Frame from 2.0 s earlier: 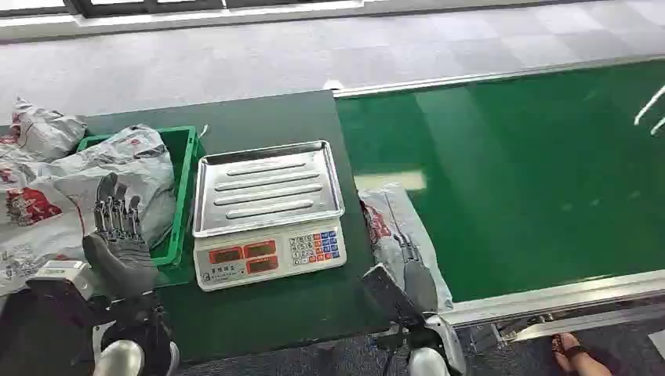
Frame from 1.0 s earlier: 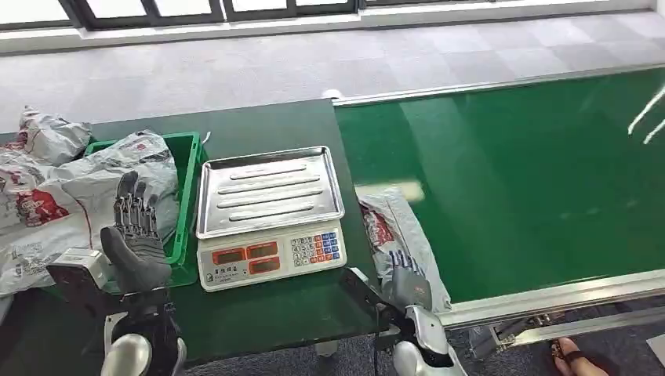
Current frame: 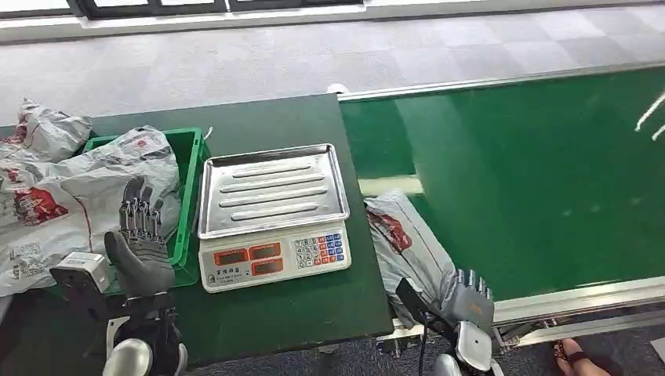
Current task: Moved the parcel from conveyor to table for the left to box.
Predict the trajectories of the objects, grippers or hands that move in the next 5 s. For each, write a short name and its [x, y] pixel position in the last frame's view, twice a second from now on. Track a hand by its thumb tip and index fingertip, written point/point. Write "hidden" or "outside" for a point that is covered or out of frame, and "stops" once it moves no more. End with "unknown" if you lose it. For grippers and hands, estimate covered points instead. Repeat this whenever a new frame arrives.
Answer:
grey plastic parcel with red print: [410, 257] [408, 257] [403, 257] [403, 256] [425, 244] [446, 162] [350, 145] [278, 170] [265, 178] [275, 181] [279, 182]
left robot hand: [110, 235]/[132, 180] [114, 233]/[135, 178] [120, 232]/[140, 177] [120, 232]/[140, 177] [114, 238]/[136, 181] [112, 241]/[136, 180] [114, 236]/[140, 174] [110, 232]/[137, 173] [124, 223]/[149, 165] [139, 217]/[143, 159] [229, 224]/[197, 149]
right robot hand: [426, 302]/[453, 271] [427, 299]/[450, 273] [428, 297]/[444, 278] [428, 294]/[443, 274] [451, 266]/[475, 247] [439, 187]/[479, 149] [348, 170]/[368, 120] [296, 189]/[301, 143] [291, 206]/[298, 156] [301, 218]/[316, 172] [319, 233]/[329, 178]

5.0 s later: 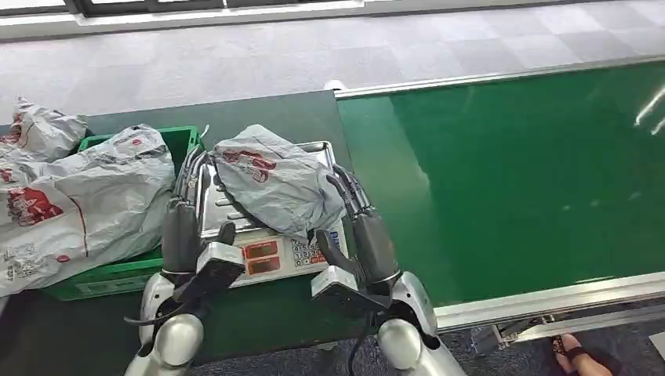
grey plastic parcel with red print: [279, 182] [281, 182] [285, 185] [279, 182] [232, 157] [184, 132] [155, 142] [130, 161] [107, 175] [91, 159] [150, 181]
left robot hand: [229, 224]/[197, 149] [279, 249]/[299, 180] [293, 242]/[315, 198] [297, 233]/[321, 208] [260, 213]/[282, 185] [223, 194]/[243, 162] [203, 197]/[219, 166] [186, 205]/[200, 177] [170, 212]/[174, 179] [117, 200]/[109, 157] [35, 200]/[40, 152]
right robot hand: [319, 233]/[329, 178] [339, 269]/[342, 187] [346, 267]/[351, 188] [352, 268]/[357, 191] [353, 279]/[357, 203] [353, 290]/[357, 215] [348, 287]/[357, 217] [341, 280]/[356, 216] [336, 275]/[355, 216] [337, 279]/[358, 219] [339, 293]/[361, 229]

